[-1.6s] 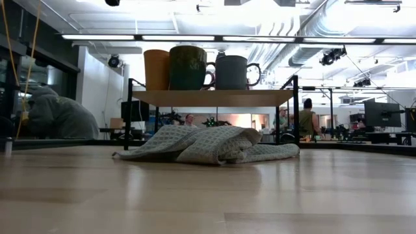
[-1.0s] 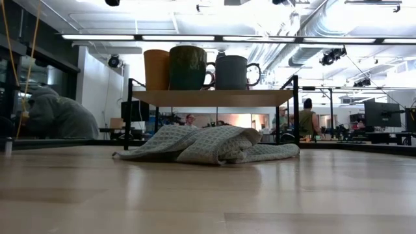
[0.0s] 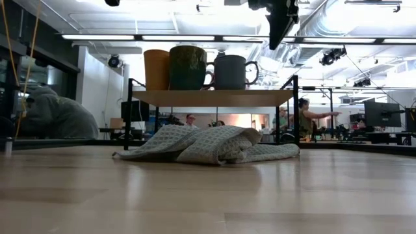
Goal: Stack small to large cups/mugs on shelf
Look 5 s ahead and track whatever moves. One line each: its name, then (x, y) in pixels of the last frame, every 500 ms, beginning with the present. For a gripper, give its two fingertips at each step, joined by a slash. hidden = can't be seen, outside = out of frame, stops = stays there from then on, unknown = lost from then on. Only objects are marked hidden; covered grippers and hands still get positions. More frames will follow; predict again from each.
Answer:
clear plastic cup: (276, 62) (277, 65) (277, 68) (277, 68) (277, 68) (277, 70) stops
robot's right gripper: (272, 51)/(272, 51) (273, 56)/(273, 56) (273, 61)/(273, 61) (273, 62)/(273, 62) (273, 62)/(273, 62) (272, 61)/(273, 62) (266, 61)/(267, 62) (278, 38)/(278, 39) (301, 67)/(301, 67) (290, 70)/(290, 70) (296, 60)/(296, 60)

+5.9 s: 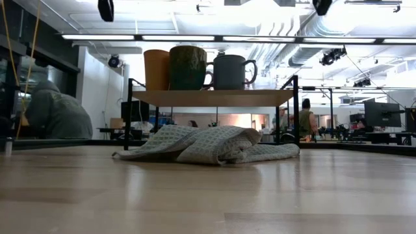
robot's left gripper: outside outside outside outside (101, 29)/(101, 29) (104, 47)/(104, 47) (103, 47)/(103, 47) (103, 47)/(103, 47) (103, 47)/(103, 46) (102, 44)/(102, 44) (101, 44)/(101, 44)
robot's right gripper: outside outside outside outside outside outside (301, 14)/(301, 14) (317, 67)/(317, 67) (316, 91)/(316, 91) (319, 61)/(319, 61) (326, 51)/(326, 51)

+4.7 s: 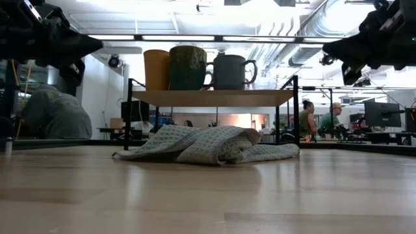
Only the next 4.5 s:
robot's right gripper: (322, 48)/(322, 48) (326, 57)/(326, 57) stops

